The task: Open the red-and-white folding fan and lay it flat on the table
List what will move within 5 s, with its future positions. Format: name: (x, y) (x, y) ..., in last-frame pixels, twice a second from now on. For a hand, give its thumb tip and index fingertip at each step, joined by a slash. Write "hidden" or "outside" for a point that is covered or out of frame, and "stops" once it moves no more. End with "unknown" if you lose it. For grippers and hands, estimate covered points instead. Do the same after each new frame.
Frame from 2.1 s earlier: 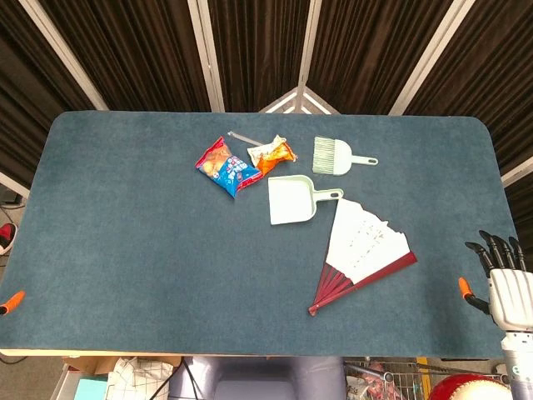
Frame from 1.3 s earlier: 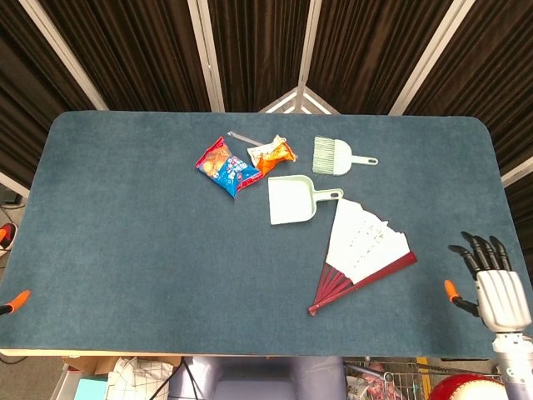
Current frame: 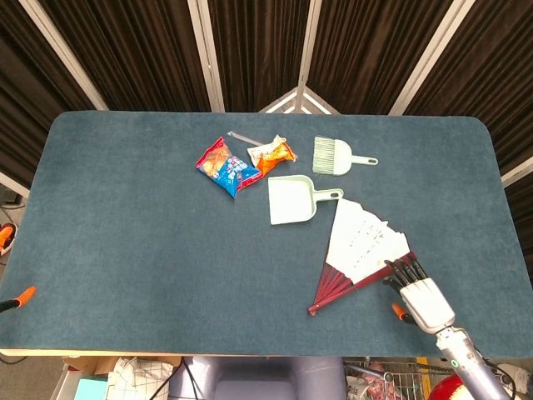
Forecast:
red-and-white folding fan: (361, 251) (361, 251) (361, 251) (361, 251) (360, 252) (362, 257) (362, 256) (353, 246) (334, 223) (318, 202) (311, 200)
left hand: (34, 288)/(12, 227) (35, 287)/(13, 227) (37, 286)/(16, 226) (38, 285)/(16, 226) (39, 285)/(18, 226) (42, 287)/(22, 227) (43, 287)/(24, 227) (45, 287)/(26, 228) (48, 285)/(30, 225) (63, 275)/(47, 215) (82, 257)/(67, 199)
right hand: (394, 304)/(384, 282) (380, 299)/(371, 277) (373, 299)/(362, 278) (363, 299)/(353, 280) (358, 296)/(350, 283) (358, 295)/(353, 284) (356, 292)/(351, 280) (342, 271)/(340, 261) (324, 240)/(324, 230) (308, 215)/(310, 206) (301, 212)/(301, 202)

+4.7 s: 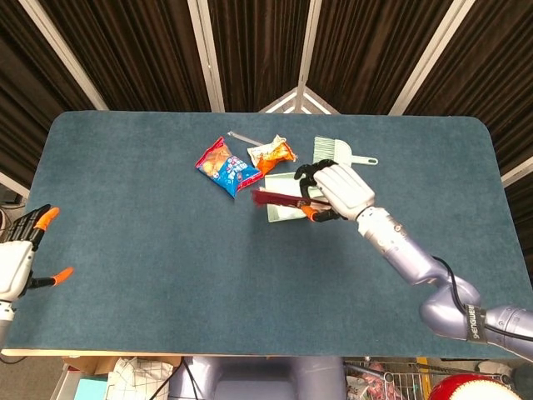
red-and-white folding fan: (313, 196) (310, 203) (266, 214) (243, 220) (244, 223) (241, 228) (241, 232) (245, 223) (248, 206) (256, 200) (288, 193)
left hand: (72, 269)/(57, 209) (88, 249)/(73, 193) (131, 247)/(122, 192) (163, 257)/(163, 208) (174, 254)/(179, 209) (183, 252)/(189, 218) (189, 250)/(194, 228) (182, 242)/(180, 229) (171, 235)/(161, 228) (167, 229)/(152, 229) (172, 220)/(157, 225)
right hand: (303, 207)/(305, 198) (300, 215)/(299, 205) (257, 222)/(254, 212) (235, 230)/(232, 220) (234, 236)/(232, 225) (232, 240)/(231, 229) (233, 242)/(232, 231) (246, 236)/(246, 226) (274, 219)/(275, 210) (302, 205)/(304, 196) (315, 202)/(318, 193)

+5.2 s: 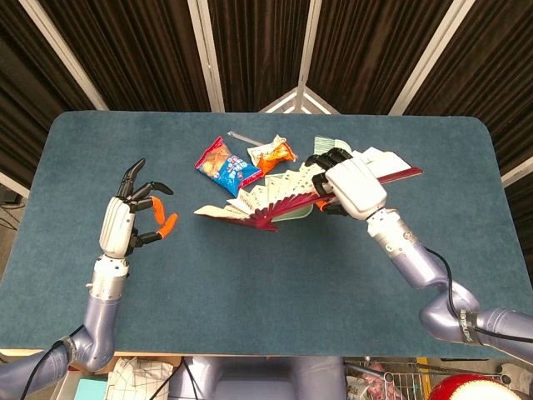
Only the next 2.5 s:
red-and-white folding fan: (306, 188) (319, 190) (346, 205) (343, 222) stops
left hand: (176, 215)/(161, 223) (164, 205)/(156, 217) (121, 208)/(111, 221) (98, 231)/(87, 243) (71, 238)/(62, 251) (19, 265)/(11, 276)
right hand: (318, 202)/(321, 193) (346, 202)/(348, 194) (394, 227)/(380, 188) (416, 242)/(396, 194) (421, 238)/(409, 182) (446, 276)/(454, 224)

